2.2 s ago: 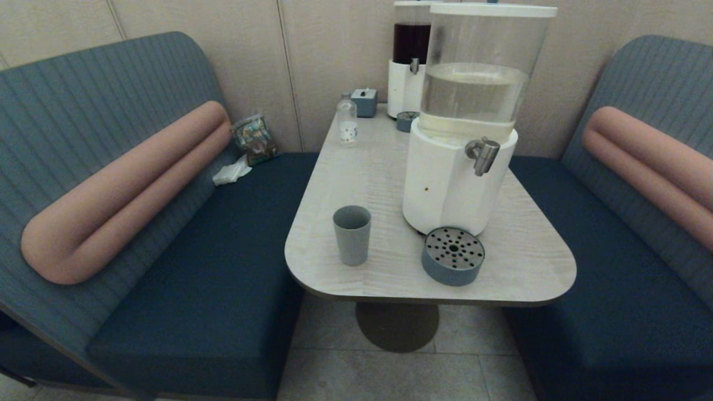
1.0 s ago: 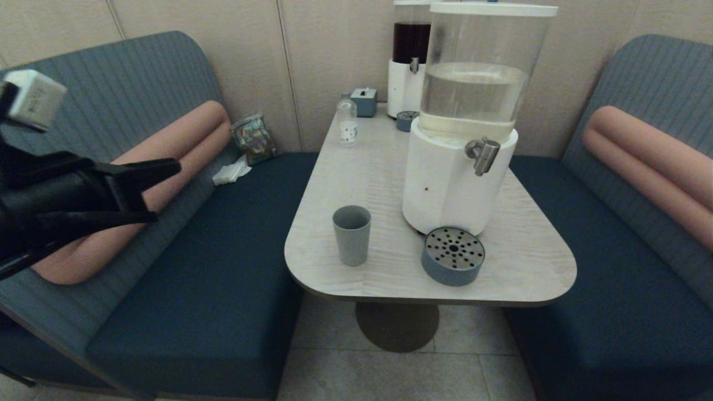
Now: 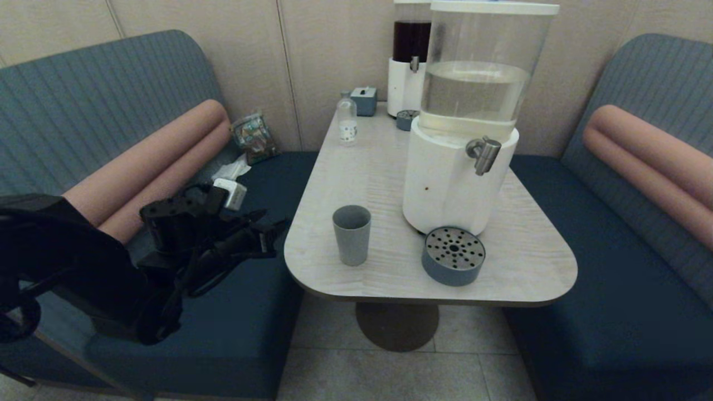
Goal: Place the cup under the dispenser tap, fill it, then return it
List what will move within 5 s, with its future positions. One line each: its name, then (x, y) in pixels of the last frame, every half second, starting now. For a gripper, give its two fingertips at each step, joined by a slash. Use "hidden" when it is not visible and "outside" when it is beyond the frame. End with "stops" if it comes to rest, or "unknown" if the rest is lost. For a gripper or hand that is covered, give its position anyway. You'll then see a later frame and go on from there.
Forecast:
grey cup: (352, 235) (352, 235) (353, 234) (358, 233) (360, 233) (359, 232) (358, 231) (357, 230) (355, 228) (349, 224) (344, 215)
robot's left gripper: (266, 211)/(290, 218) (282, 227)/(315, 239) (298, 235)/(335, 249) (310, 232)/(348, 248) (309, 236)/(348, 254) (323, 229)/(362, 248) (330, 223)/(369, 241) (333, 218)/(372, 236) (334, 218)/(370, 233) (340, 220)/(363, 230) (334, 211)/(358, 221)

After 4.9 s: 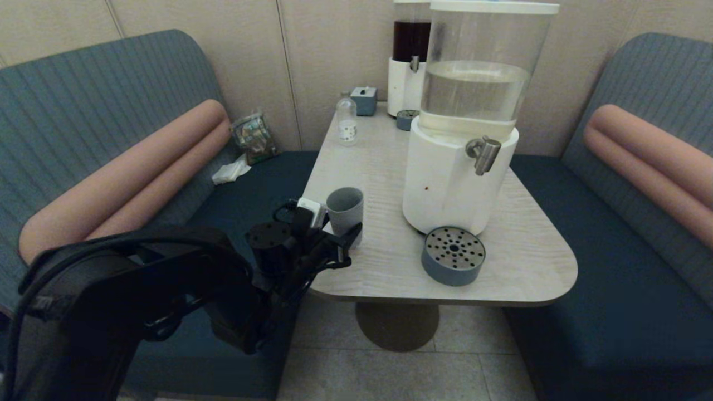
grey cup: (345, 217) (363, 215) (403, 222) (446, 241) (470, 256) (480, 261) (475, 250) (464, 232) (462, 230) (460, 227) (458, 225)
robot's left gripper: (336, 214)/(360, 223) (334, 204)/(362, 215) (384, 215)/(418, 233) (429, 232)/(468, 255) (453, 251)/(491, 275) (465, 256)/(501, 280) (456, 242)/(489, 262) (448, 227)/(479, 244) (442, 221)/(470, 235) (442, 217)/(470, 231) (439, 218)/(473, 236)

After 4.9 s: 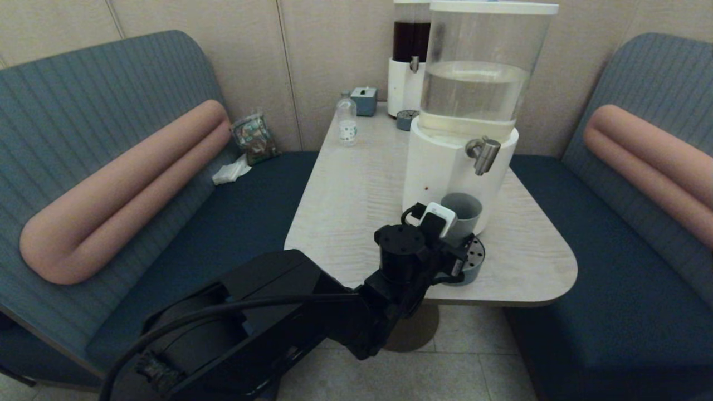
robot's left gripper: (441, 218)/(471, 234) (436, 215)/(478, 236) (427, 202)/(477, 226) (411, 198)/(468, 226) (369, 164)/(415, 183) (226, 119)/(228, 119) (59, 184)/(62, 184) outside outside (8, 398)/(9, 399) outside

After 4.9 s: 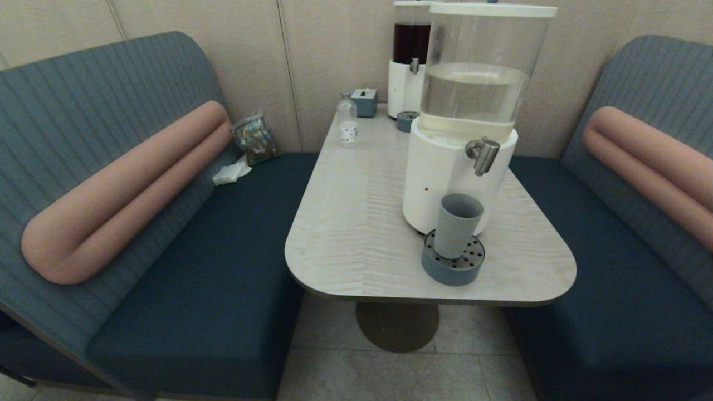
robot's right gripper: outside outside outside outside outside outside (623, 125)/(625, 125) (557, 143)/(558, 143) (539, 143)/(540, 143) (524, 146)/(525, 146) (514, 145)/(515, 145)

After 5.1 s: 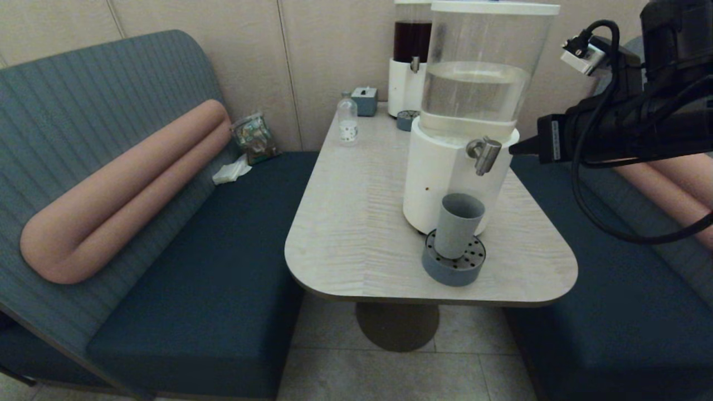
robot's right gripper: (512, 145)/(513, 145) (507, 149)/(508, 149) (510, 127)/(511, 127) (506, 125)/(507, 125) (503, 128)/(504, 128) (498, 132)/(499, 132) (494, 134)/(495, 134) (489, 134)/(490, 134) (485, 136)/(486, 136) stops

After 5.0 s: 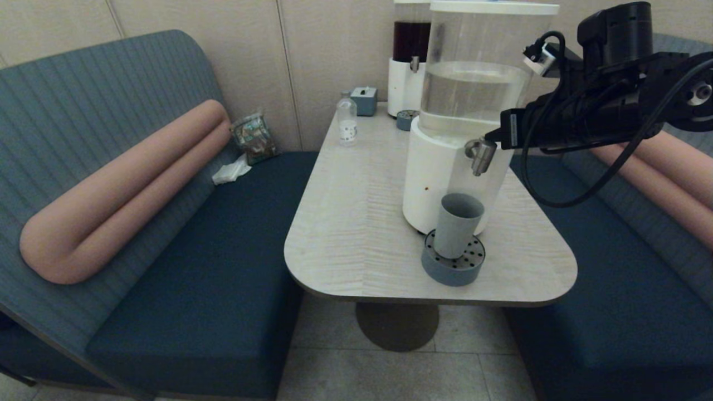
robot's right gripper: (482, 135)/(483, 135) (479, 136)/(480, 136) (474, 136)/(475, 136) (470, 136)/(471, 136) (467, 138)/(468, 138) (466, 137)/(466, 137) (465, 138)/(466, 138) (459, 139)/(460, 139) (465, 129)/(466, 129) (490, 105)/(491, 105) (545, 133)/(546, 132)

